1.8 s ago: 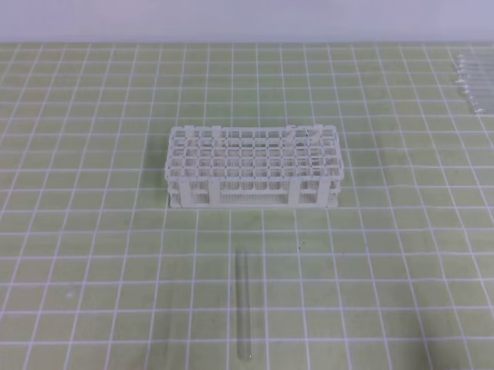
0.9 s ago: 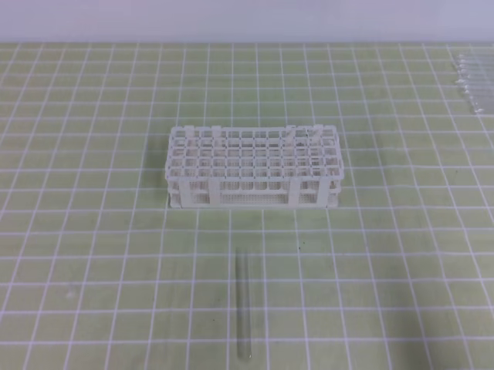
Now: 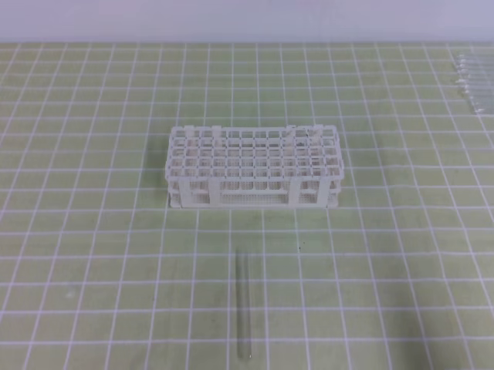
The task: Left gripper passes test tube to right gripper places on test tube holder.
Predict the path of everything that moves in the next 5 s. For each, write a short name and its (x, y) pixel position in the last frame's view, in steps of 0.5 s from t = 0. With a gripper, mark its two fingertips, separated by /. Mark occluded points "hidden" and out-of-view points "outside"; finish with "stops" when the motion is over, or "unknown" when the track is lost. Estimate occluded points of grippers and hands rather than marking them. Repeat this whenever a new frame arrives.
left gripper: outside outside (136, 259)/(137, 271) (171, 269)/(167, 279) (214, 282)/(205, 288) (258, 294)/(243, 297) (264, 311)/(240, 309) (260, 328)/(226, 321) (262, 328)/(228, 321) (257, 330)/(228, 323) (249, 333)/(226, 325)
right gripper: outside outside (479, 271)/(481, 257) (480, 274)/(481, 260) (480, 278)/(481, 263) stops

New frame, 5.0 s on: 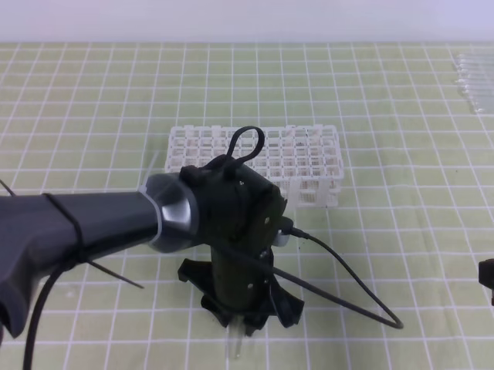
clear glass test tube: (242, 304) (251, 291) (253, 257) (204, 214) (131, 216) (124, 214) (139, 210) (153, 205) (158, 204) (158, 205) (158, 200)
left gripper: (249, 333)/(226, 325) (249, 321)/(231, 313) (248, 275)/(243, 275) (201, 220)/(215, 232) (129, 237)/(148, 246) (126, 233)/(147, 242) (141, 222)/(160, 232) (153, 215)/(171, 226) (157, 213)/(176, 224) stops
right gripper: (480, 279)/(481, 264) (477, 282)/(477, 266) (476, 261)/(477, 245) (442, 217)/(443, 200) (341, 171)/(343, 157) (324, 159)/(333, 143) (277, 194)/(288, 177) (195, 185)/(229, 150) (146, 172)/(191, 129) (127, 161)/(172, 123) (128, 149)/(174, 116)

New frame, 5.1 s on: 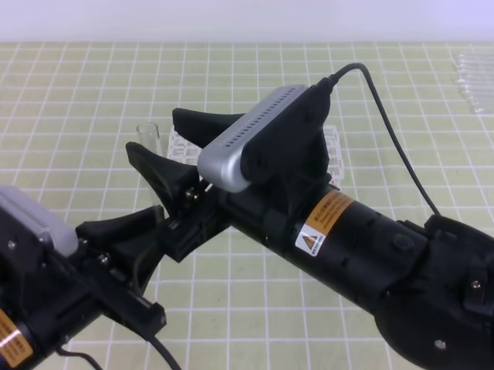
clear glass test tube: (158, 199) (172, 205) (179, 201) (185, 198) (192, 194) (201, 187) (207, 177) (198, 153) (182, 122) (176, 118) (172, 120)
left gripper: (159, 210)/(177, 221) (170, 215)/(188, 227) (162, 215)/(184, 228) (154, 215)/(180, 230) (138, 225)/(165, 241) (88, 281)/(107, 293) (49, 327)/(62, 337) (52, 334)/(64, 345) stops
right gripper: (128, 146)/(175, 114) (129, 148)/(165, 121) (137, 144)/(167, 122) (146, 140)/(170, 122) (155, 136)/(173, 122) (163, 131)/(182, 117) (169, 121)/(188, 108) (161, 95)/(180, 83) (150, 67)/(168, 57) (145, 65)/(162, 56) (142, 69)/(158, 59)

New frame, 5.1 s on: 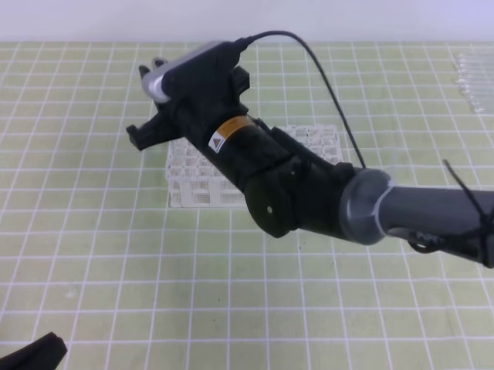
clear glass test tube: (171, 121) (170, 137) (172, 137) (174, 137) (174, 143) (174, 151) (174, 165) stops
right gripper: (141, 69)/(157, 60) (139, 87)/(155, 79) (142, 87)/(158, 79) (146, 87)/(161, 79) (146, 93)/(161, 86) (147, 104)/(161, 97) (142, 107)/(169, 94) (134, 99)/(165, 83) (178, 64)/(199, 52) (333, 198)/(342, 183) (408, 298)/(414, 287)

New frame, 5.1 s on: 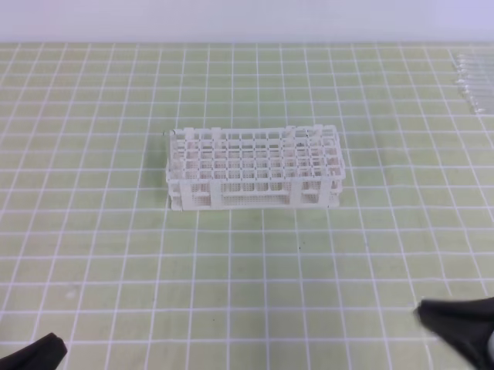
left gripper: (52, 335)/(64, 347) (52, 336)/(64, 348) (52, 336)/(64, 348) (52, 336)/(64, 348) (52, 336)/(64, 348) (23, 316)/(38, 326) outside outside outside outside outside

